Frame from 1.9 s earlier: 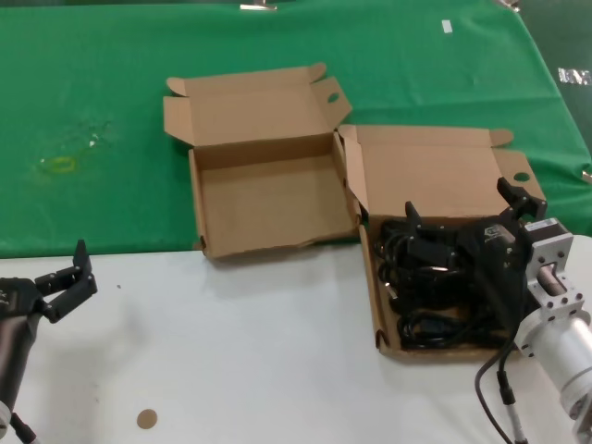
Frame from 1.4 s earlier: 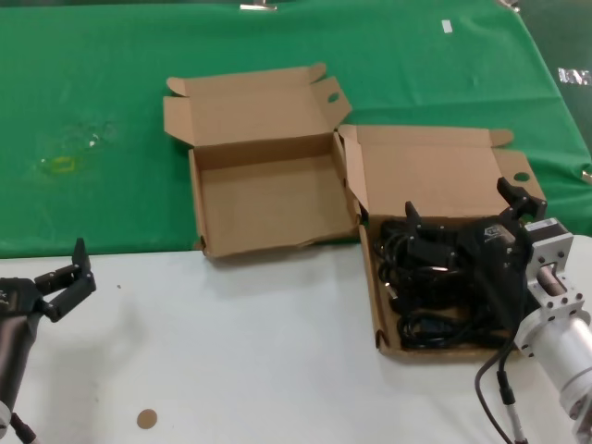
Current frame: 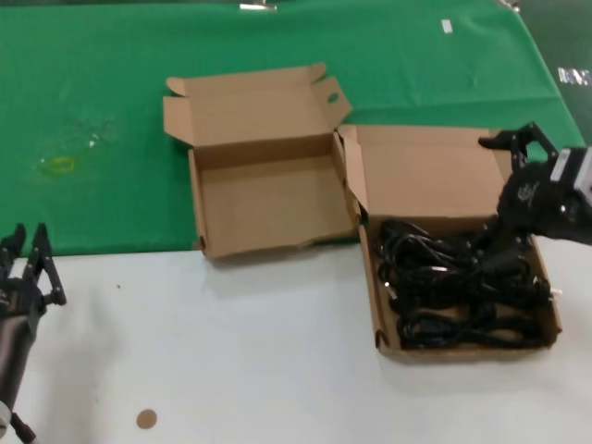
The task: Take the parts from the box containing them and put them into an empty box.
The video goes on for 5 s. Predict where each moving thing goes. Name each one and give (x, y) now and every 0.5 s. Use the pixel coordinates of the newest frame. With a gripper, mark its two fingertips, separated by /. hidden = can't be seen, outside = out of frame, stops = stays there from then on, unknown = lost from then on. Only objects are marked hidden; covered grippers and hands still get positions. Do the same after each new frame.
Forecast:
bundled black power cord: (466, 272) (466, 272) (466, 272) (466, 272) (467, 270) (466, 258) (436, 217) (330, 155) (268, 157) (259, 169) (263, 179)
robot's right gripper: (445, 234)/(484, 145) (486, 317)/(471, 221) (492, 328)/(466, 239) (483, 306)/(462, 231) (475, 295)/(461, 243) (472, 273)/(466, 252) (444, 217)/(440, 201) (328, 164)/(326, 147) (265, 167)/(263, 151) (262, 179)/(260, 164) (268, 179)/(266, 163)

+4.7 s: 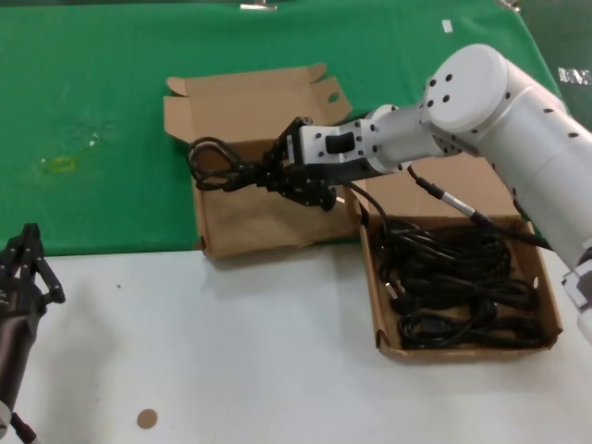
bundled black power cord: (263, 174) (264, 183) stops
robot's left gripper: (32, 230)/(40, 229) (32, 230)/(40, 229) (32, 230)/(40, 229) (32, 230)/(40, 229) (28, 230)/(43, 229) (9, 235)/(60, 231) outside/(74, 236) outside/(81, 240) stops
robot's right gripper: (264, 181)/(262, 166) (270, 180)/(268, 162) (273, 184)/(269, 148) (275, 182)/(269, 115) (260, 197)/(266, 114) (253, 201)/(285, 120) (277, 199)/(332, 131) (327, 200)/(400, 151) (397, 207)/(483, 180) (414, 210)/(501, 187) (414, 210)/(501, 187)

